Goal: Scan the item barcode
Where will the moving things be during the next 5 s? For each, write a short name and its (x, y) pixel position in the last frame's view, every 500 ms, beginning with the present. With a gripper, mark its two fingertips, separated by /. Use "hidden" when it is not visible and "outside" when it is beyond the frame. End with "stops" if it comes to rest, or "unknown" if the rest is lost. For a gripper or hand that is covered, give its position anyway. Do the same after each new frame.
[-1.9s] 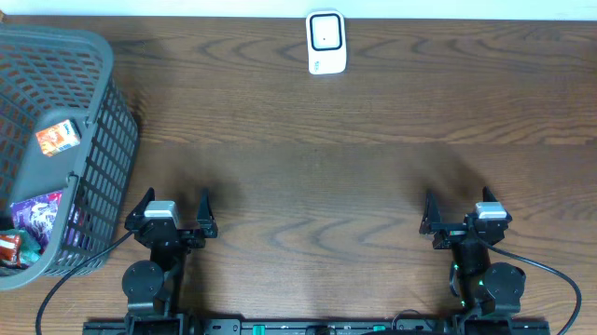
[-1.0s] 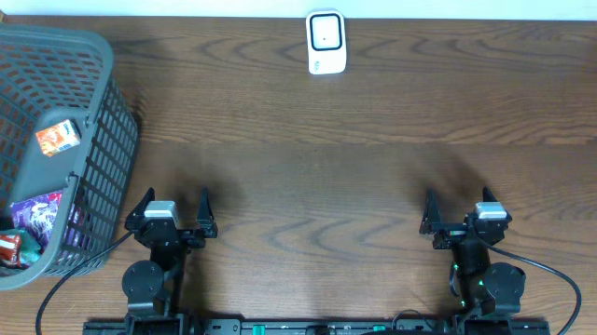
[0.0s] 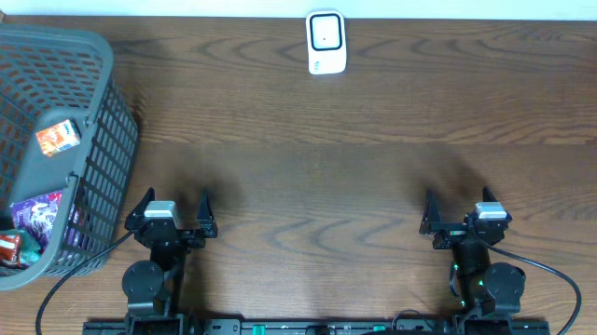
purple packet: (47, 218) (47, 218) (47, 218) (47, 218) (47, 218) (47, 218) (46, 217) (45, 213) (45, 148) (49, 52) (185, 94)
teal packet: (19, 246) (19, 246) (19, 246) (19, 246) hidden hidden hidden (21, 241) (28, 208) stops
robot's left gripper: (154, 188)/(205, 190) (147, 174)/(204, 180) (104, 127)/(175, 132) (81, 42)/(144, 43) outside/(10, 78) (12, 190)/(38, 148) (53, 215)/(73, 179) (61, 204)/(63, 201) (28, 125)/(30, 121) (44, 54)/(48, 51) (251, 60)/(255, 62)

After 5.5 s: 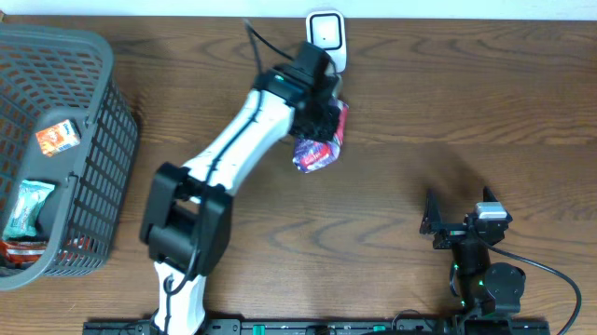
purple packet: (321, 136) (336, 145) (339, 146) (339, 146) (339, 146) (339, 146) (339, 146) (339, 146) (345, 147) (356, 149) (367, 151)
small orange pack: (58, 138) (58, 138) (58, 138) (58, 138) (58, 138) hidden hidden (265, 61) hidden hidden hidden
robot's left gripper: (328, 128)/(331, 130) (291, 78)/(334, 87) (3, 116)/(55, 77) (13, 155)/(38, 112) (55, 160)/(71, 122) (67, 141)/(68, 139) (13, 103)/(14, 100) (190, 54)/(193, 53) (285, 121)/(287, 121) (301, 148)/(303, 149) (324, 159)/(329, 161)

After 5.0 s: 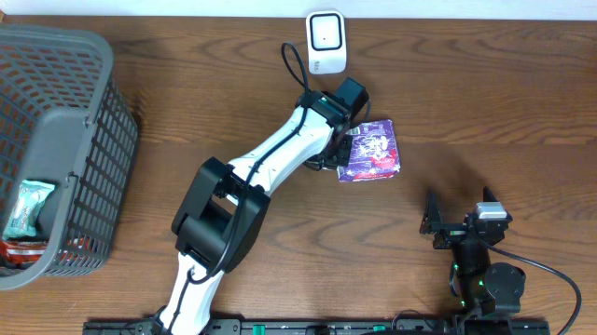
red snack bar: (43, 249) (43, 249) (43, 249) (43, 249) (43, 249) hidden hidden hidden (39, 206) (101, 152) (203, 61)
robot's left gripper: (324, 159)/(329, 161) (287, 139)/(322, 146) (173, 59)/(223, 55) outside (24, 210)/(42, 171) (37, 241)/(50, 207) (45, 253)/(54, 219) (50, 251)/(57, 226) (65, 232)/(66, 231) (21, 169)/(21, 166) (211, 73)/(213, 73)

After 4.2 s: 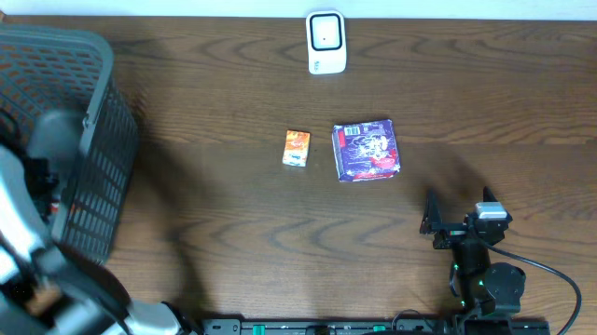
red snack bar: (39, 206) (142, 115) (220, 77) (261, 115) hidden (274, 132) (275, 132) (276, 133) (280, 135) (285, 137) (287, 138)
robot's left gripper: (41, 207)/(41, 205) (72, 90)/(73, 89) (265, 85)/(267, 86) (268, 114)/(270, 114) (269, 133)/(274, 133) (270, 136)/(286, 138) (234, 67)/(236, 67) (263, 125)/(265, 125) (281, 132)/(282, 132) (219, 68)/(239, 65) (11, 114)/(55, 75)

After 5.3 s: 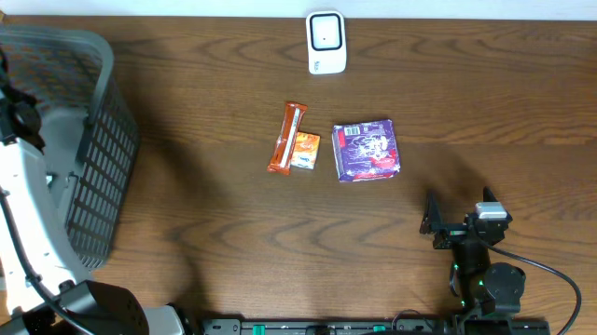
teal packet: (29, 205) (29, 205) (29, 205) (36, 203) (43, 194) (79, 125) (193, 99) (286, 83) (301, 105) (316, 127) (327, 145)
robot's left gripper: outside/(1, 109) outside/(29, 147) (13, 217)/(41, 183) (35, 210)/(62, 179) (66, 187)/(68, 186) (49, 116)/(50, 115) (129, 70)/(132, 69) (300, 109)/(302, 109) (310, 147)/(339, 149) (233, 85)/(277, 82) (159, 78)/(207, 65)

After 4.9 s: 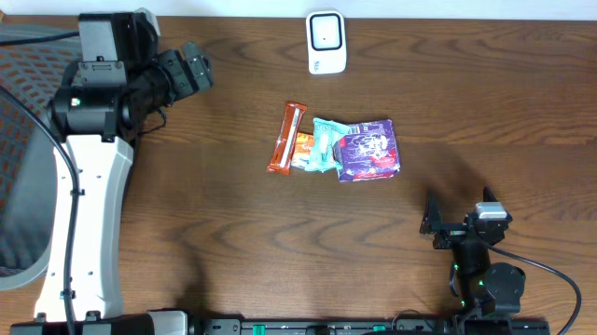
purple packet: (367, 151) (367, 151) (367, 151) (367, 151) (367, 151) (373, 149) (422, 118) (442, 110) (414, 125) (386, 132) (386, 132)
robot's right gripper: (431, 190)/(482, 188) (441, 180)/(496, 176) (460, 179)/(530, 167) (421, 113)/(471, 102) (379, 136)/(411, 136) (385, 149)/(386, 149) (450, 105)/(450, 105) (463, 115)/(463, 115) (370, 128)/(384, 122) (361, 89)/(406, 73) (411, 108)/(442, 108)

